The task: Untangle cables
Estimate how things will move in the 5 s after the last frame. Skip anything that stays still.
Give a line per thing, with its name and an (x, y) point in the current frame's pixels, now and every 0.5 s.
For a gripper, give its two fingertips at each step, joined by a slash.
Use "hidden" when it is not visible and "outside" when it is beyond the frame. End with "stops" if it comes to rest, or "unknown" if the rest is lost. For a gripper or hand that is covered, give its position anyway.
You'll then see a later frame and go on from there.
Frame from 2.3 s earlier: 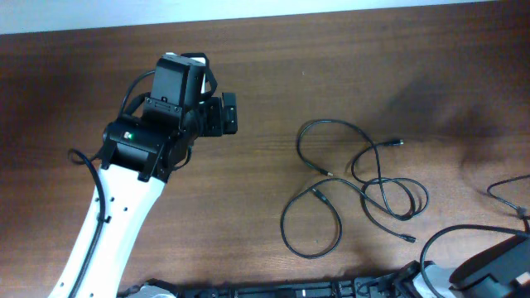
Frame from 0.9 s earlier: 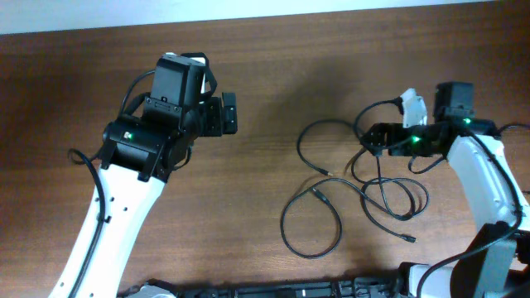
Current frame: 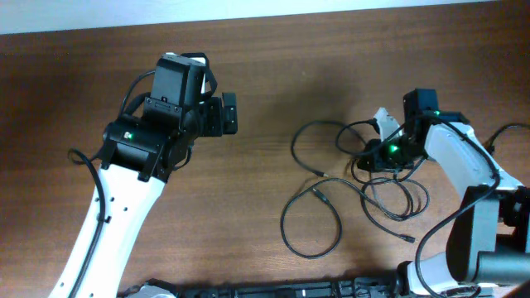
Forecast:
black cable: (362, 173) (400, 122) (438, 70) (475, 56) (495, 91) (492, 108) stops
black cable: (349, 201) (349, 194) (348, 187) (348, 182) (348, 182) (348, 182) (348, 182) (348, 182) (348, 182) (348, 184) (362, 159)
robot's right gripper: (359, 166)/(367, 166) (344, 145)/(344, 145) (378, 0)/(378, 0) outside (518, 58)/outside (459, 40)/(490, 67) (371, 125)/(409, 123) (376, 159)/(392, 155) (375, 142)/(384, 137) (376, 150)/(392, 133) (384, 126)/(384, 126)

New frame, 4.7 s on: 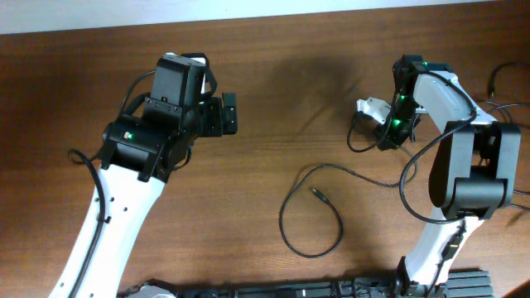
black cable: (348, 185) (372, 142) (396, 99) (420, 55) (400, 80) (389, 93) stops
robot's right gripper: (380, 147)/(382, 146) (404, 54)/(404, 54) outside outside (410, 60)/(413, 58) (368, 102)/(400, 88) (374, 63)/(420, 62) (380, 64)/(428, 61) (380, 64)/(428, 61) (365, 124)/(409, 117) (343, 139)/(380, 124)

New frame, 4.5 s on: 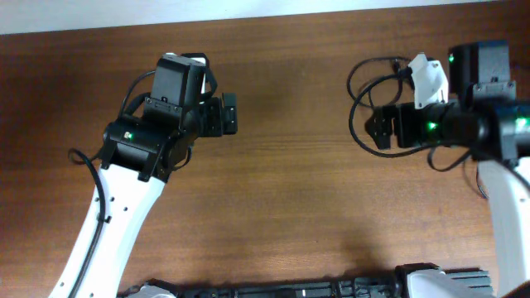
robot's left gripper: (182, 107)/(231, 106) (182, 107)/(231, 106) (182, 107)/(231, 106) (182, 107)/(231, 106) (182, 107)/(231, 106) (182, 107)/(231, 106) (182, 108)/(231, 106) (185, 115)/(232, 113) (192, 149)/(232, 151) (165, 169)/(209, 173) (131, 180)/(175, 173)
robot's right gripper: (365, 124)/(409, 117) (343, 139)/(380, 124) (350, 153)/(390, 135) (355, 171)/(395, 158) (376, 161)/(420, 158) (379, 160)/(423, 158) stops

